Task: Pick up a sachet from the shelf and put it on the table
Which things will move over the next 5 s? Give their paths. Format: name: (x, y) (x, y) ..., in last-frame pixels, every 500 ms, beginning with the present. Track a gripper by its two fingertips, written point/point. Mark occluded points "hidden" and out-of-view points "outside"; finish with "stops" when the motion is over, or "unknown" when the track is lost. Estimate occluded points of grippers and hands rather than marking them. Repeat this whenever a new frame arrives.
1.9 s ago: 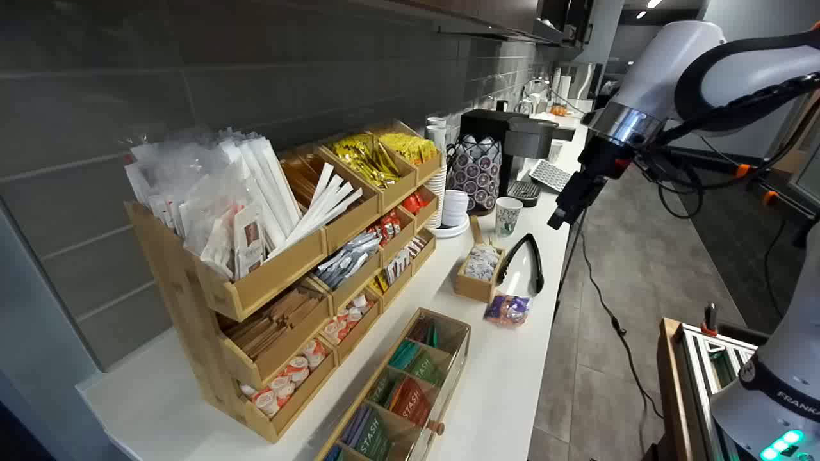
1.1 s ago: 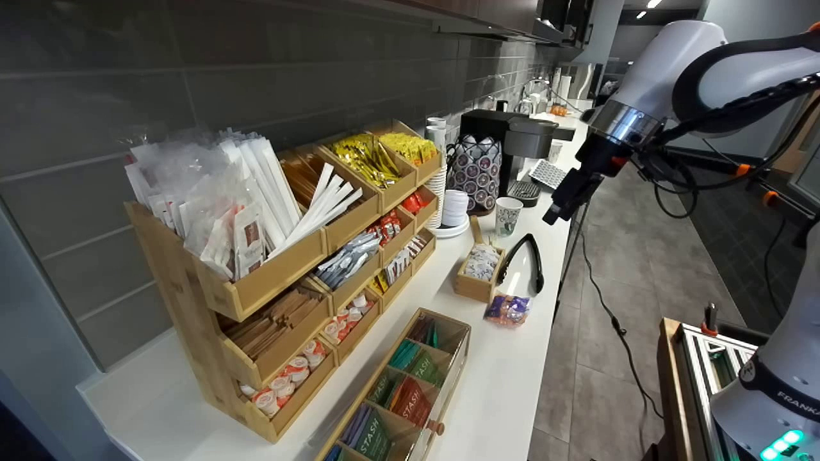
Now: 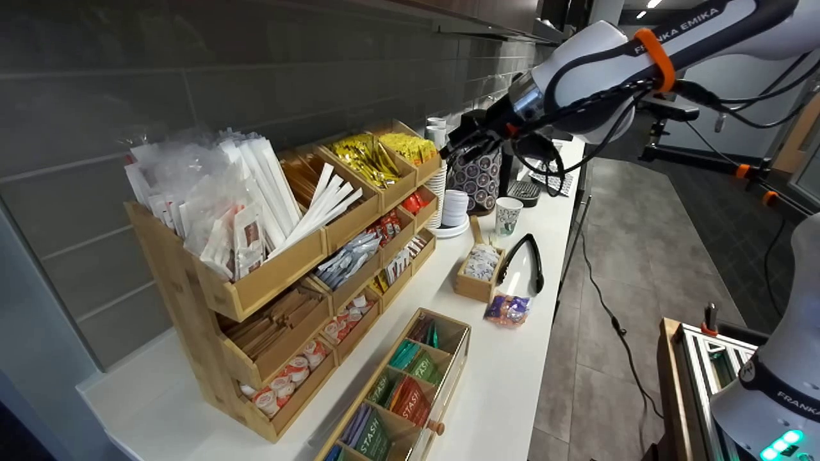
gripper: (463, 159)/(442, 156) (444, 145)/(422, 140) (441, 140)/(418, 136) (445, 141)/(422, 138) (446, 144)/(425, 142) (443, 147)/(421, 145) (436, 144)/(412, 141) (428, 150)/(415, 148) (421, 147)/(421, 147) (424, 144)/(415, 144) (432, 148)/(410, 146)

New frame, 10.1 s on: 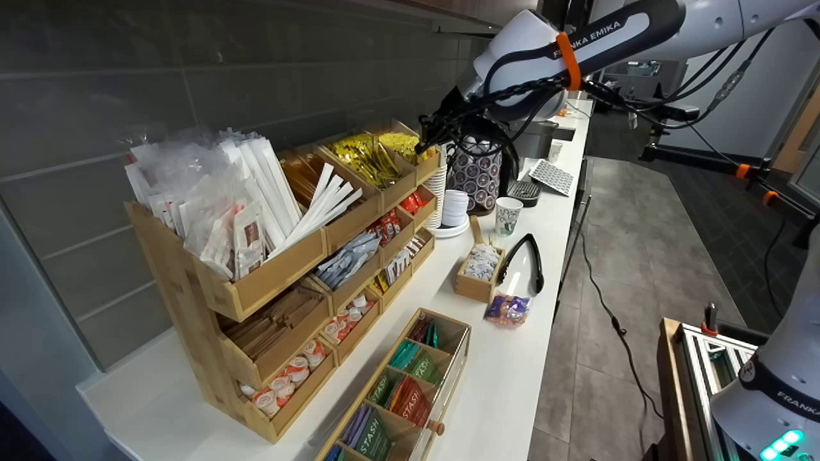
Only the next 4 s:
yellow sachet: (416, 155) (435, 165) (453, 174) (471, 187) (479, 235) (480, 268) (479, 293) (479, 325) (479, 344)
gripper: (418, 151)/(418, 151) (423, 132)/(423, 132) (447, 137)/(447, 137) (476, 182)/(476, 182) (484, 231)/(483, 231) (484, 264)/(484, 264) (484, 279)/(479, 278) (489, 276)/(472, 273) (491, 255)/(471, 252)

